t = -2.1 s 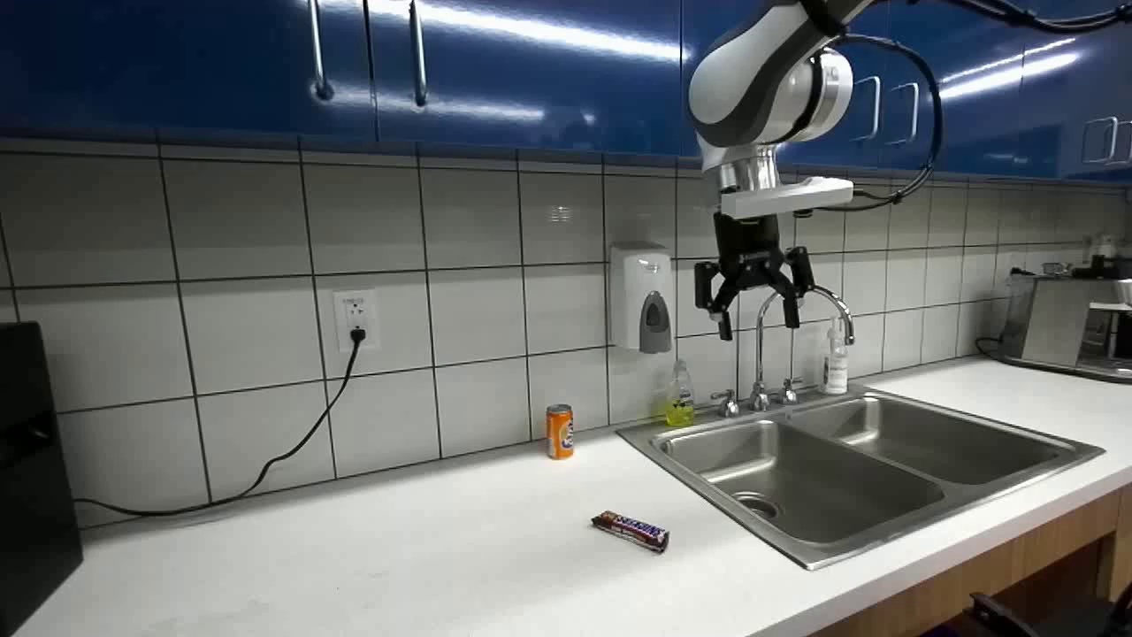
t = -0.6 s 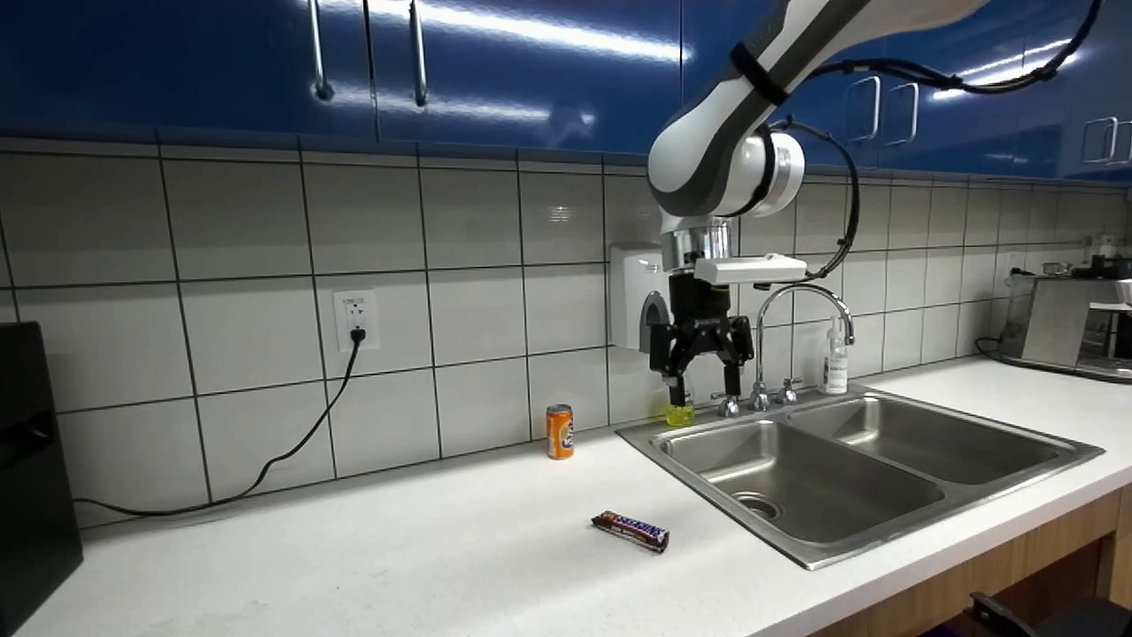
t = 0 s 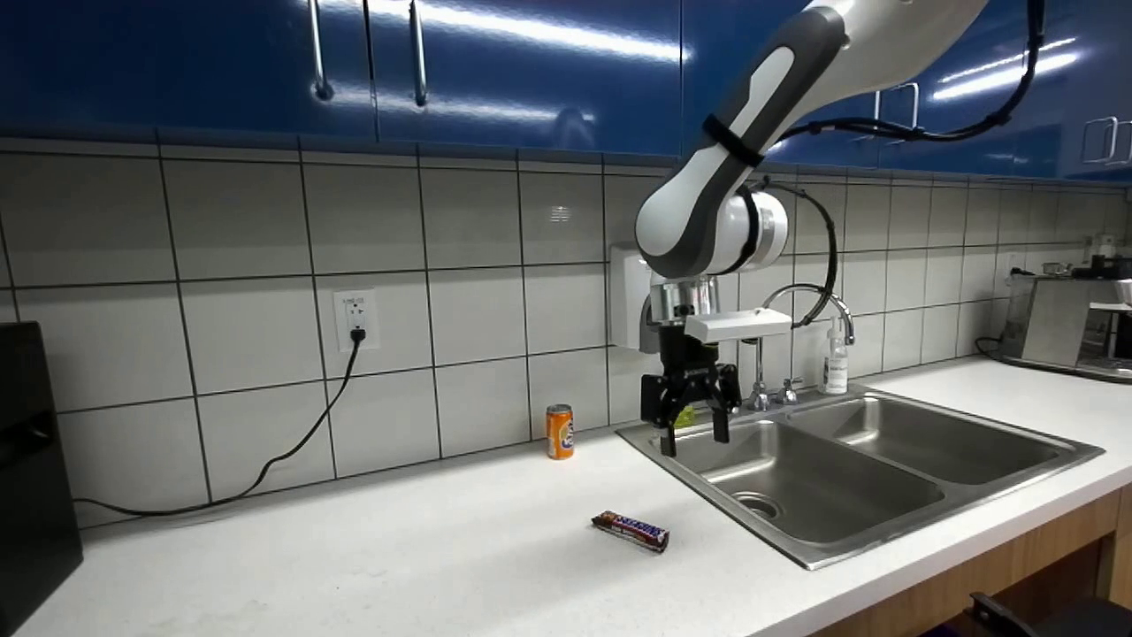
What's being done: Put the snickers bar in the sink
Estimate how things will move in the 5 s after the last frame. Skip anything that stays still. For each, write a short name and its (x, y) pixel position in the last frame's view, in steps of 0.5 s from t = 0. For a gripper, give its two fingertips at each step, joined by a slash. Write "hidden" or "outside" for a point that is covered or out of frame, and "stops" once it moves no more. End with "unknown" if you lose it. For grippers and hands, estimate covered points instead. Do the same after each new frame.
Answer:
gripper: (718, 440)/(672, 453) (705, 480)/(661, 497) (680, 500)/(636, 519) (656, 504)/(613, 521) (650, 506)/(607, 523) (647, 508)/(607, 526) (646, 510)/(611, 530) (645, 510)/(615, 532) (645, 511)/(616, 534) (649, 516)/(619, 539) (648, 521)/(623, 541)

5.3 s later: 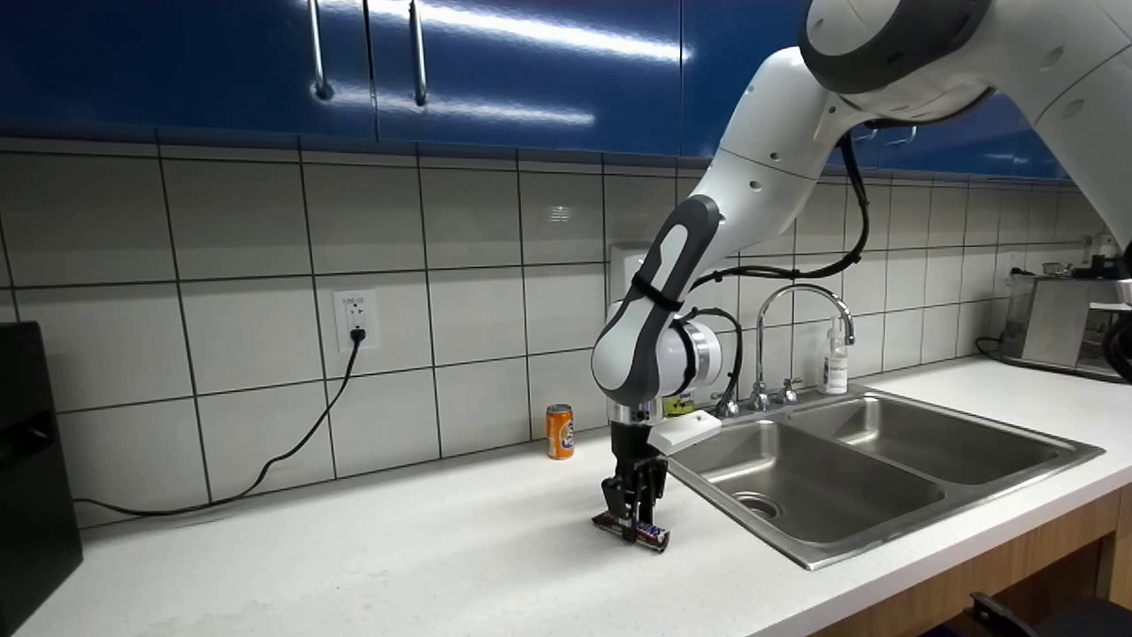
snickers bar: (630, 531) (633, 529) (626, 522) (628, 501) (630, 481) (666, 451) (721, 437) (757, 456) (789, 480) (798, 507) (797, 522)
gripper: (644, 528)/(630, 539) (642, 528)/(633, 535) (635, 522)/(626, 529) (625, 503)/(615, 509) (634, 484)/(623, 489) (672, 455)/(660, 459) (728, 438)/(716, 440) (774, 445)/(760, 447) (797, 485)/(782, 485) (808, 515)/(794, 516) (809, 532)/(794, 533)

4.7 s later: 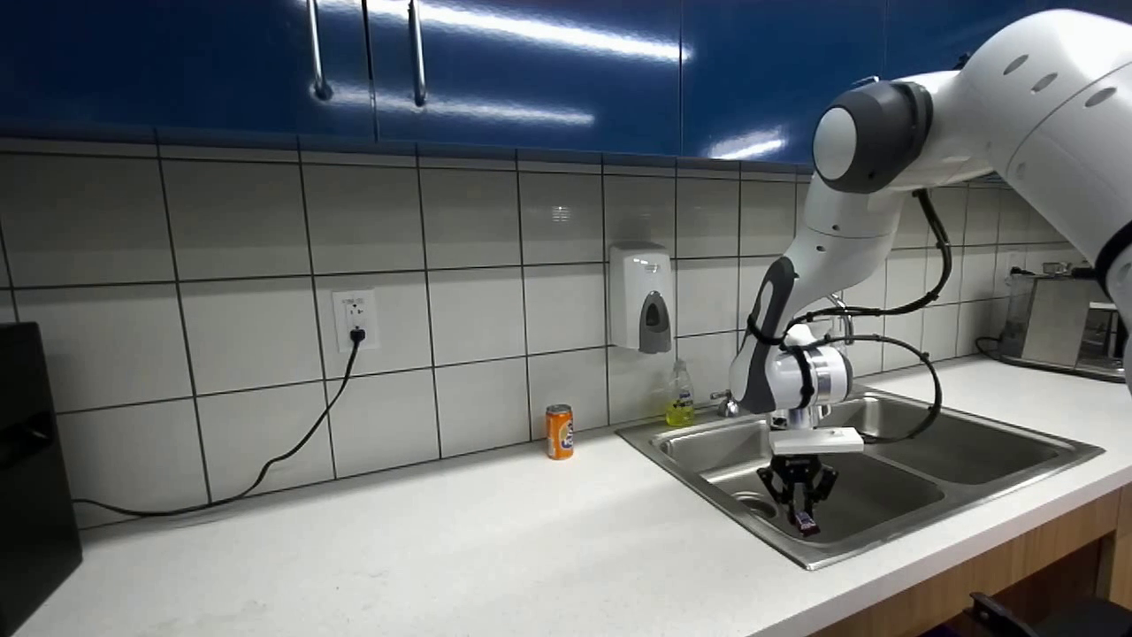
gripper: (809, 522)/(794, 523) (808, 535)/(794, 536) (808, 537)/(791, 538) (816, 525)/(773, 528) (810, 515)/(764, 519) (801, 500)/(755, 502) (793, 482)/(748, 484) (794, 471)/(748, 473) (800, 465)/(753, 471) (813, 465)/(764, 473) (836, 468)/(783, 479)

